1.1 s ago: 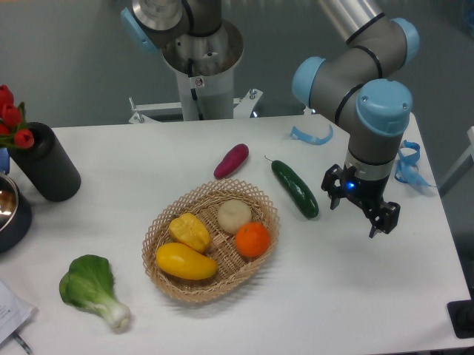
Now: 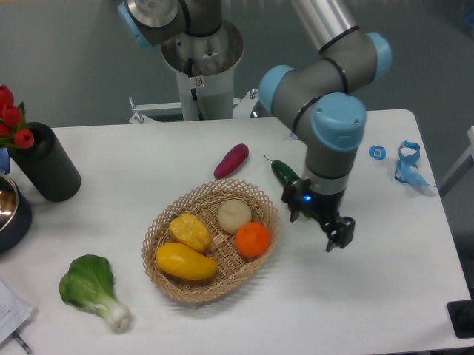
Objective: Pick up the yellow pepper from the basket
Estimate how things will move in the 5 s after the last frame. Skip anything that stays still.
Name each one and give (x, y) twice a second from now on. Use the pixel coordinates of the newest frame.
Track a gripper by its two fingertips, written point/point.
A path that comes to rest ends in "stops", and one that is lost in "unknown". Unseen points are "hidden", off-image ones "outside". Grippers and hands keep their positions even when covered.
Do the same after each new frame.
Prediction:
yellow pepper: (190, 232) (190, 232) (190, 232) (190, 232) (190, 232) (190, 232) (190, 232) (190, 233) (189, 233) (198, 231) (236, 230)
gripper: (335, 245)/(302, 218) (278, 268)/(248, 239) (216, 267)/(202, 232) (198, 250)/(198, 214) (199, 249)/(205, 214) (193, 244)/(200, 210) (191, 247)/(197, 213) (188, 248)/(194, 215) (186, 243)/(190, 221) (191, 234)/(191, 225) (232, 233)/(227, 225)

